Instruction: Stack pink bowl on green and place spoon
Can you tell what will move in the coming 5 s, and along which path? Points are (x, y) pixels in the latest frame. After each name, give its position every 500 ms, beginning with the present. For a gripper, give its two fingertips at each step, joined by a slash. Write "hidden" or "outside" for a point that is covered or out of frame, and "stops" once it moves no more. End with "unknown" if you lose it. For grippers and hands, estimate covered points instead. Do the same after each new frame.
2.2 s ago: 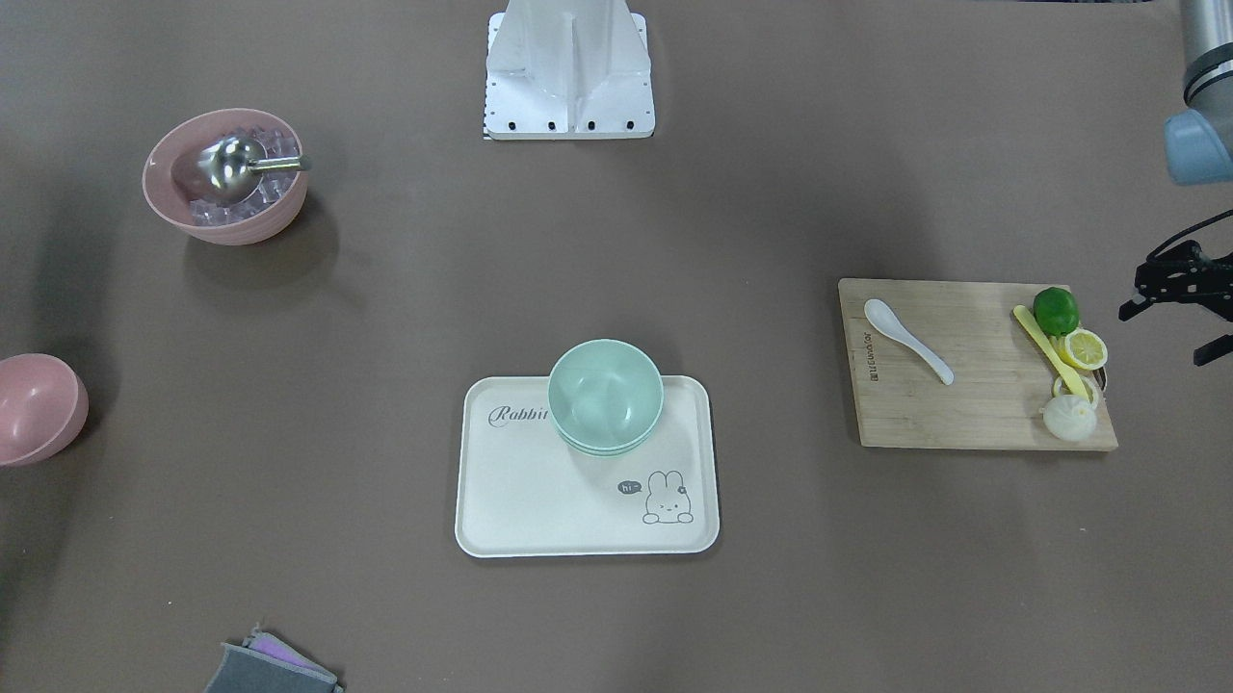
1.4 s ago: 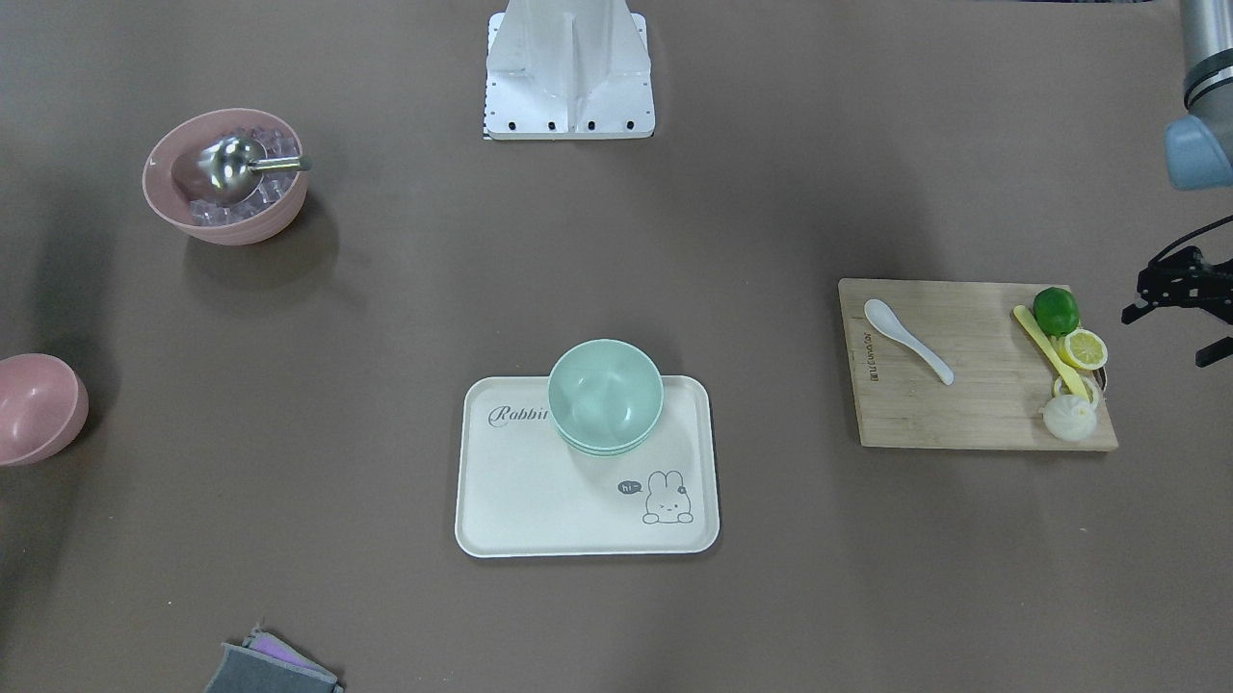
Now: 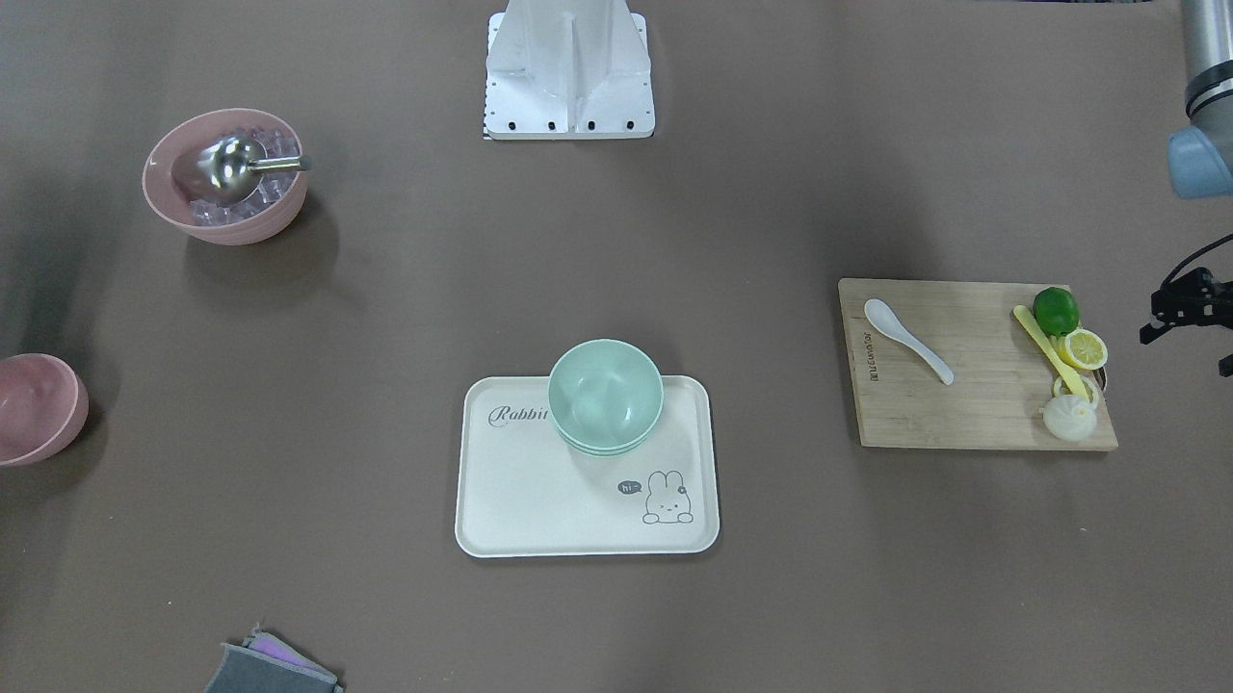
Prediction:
small pink bowl: (25, 408) (84, 414) (143, 421) (202, 427) (357, 409) (520, 389) (586, 383) (609, 383) stops
white spoon: (907, 339) (907, 339) (907, 339) (907, 339) (907, 339) (907, 339) (907, 339) (907, 339) (907, 339) (896, 333) (884, 326)
robot's left gripper: (1220, 370)/(1147, 340) (1219, 375)/(1146, 346) (1149, 376)/(1082, 361) (1002, 392)/(942, 397) (961, 392)/(905, 402) (961, 386)/(906, 398) (959, 381)/(905, 396) (959, 379)/(905, 396) (958, 372)/(906, 392) (940, 352)/(896, 376) (920, 353)/(910, 359)
robot's right gripper: outside (8, 420)/outside (18, 430)/(13, 432) (153, 440)/(149, 440) (375, 410)/(370, 410) (509, 383)/(505, 382) (548, 384)/(544, 383) (569, 377)/(565, 376) (579, 365)/(573, 364) (606, 362)/(553, 349) (608, 364)/(544, 349)

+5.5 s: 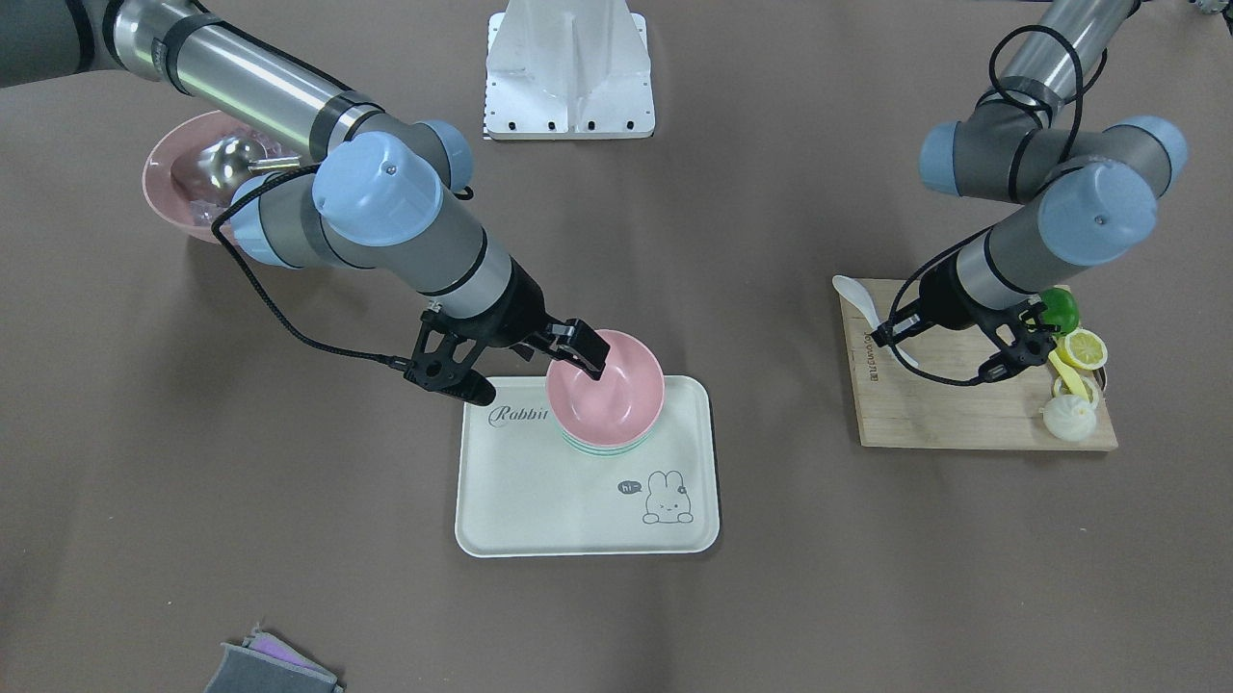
white spoon: (873, 320) (786, 333) (699, 347) (629, 363) (627, 388) (625, 412) stops
robot's left gripper: (883, 338)/(880, 340) (814, 353)/(810, 354) (712, 376)/(707, 377) (637, 388)/(632, 389) (658, 384)/(618, 390) (902, 371)/(834, 365) (1179, 345)/(1106, 326) outside/(1204, 284) outside/(1210, 277) stops
robot's right gripper: (598, 373)/(534, 357) (432, 402)/(372, 384) (192, 413)/(136, 404) (64, 405)/(2, 406) (44, 405)/outside outside outside outside stops

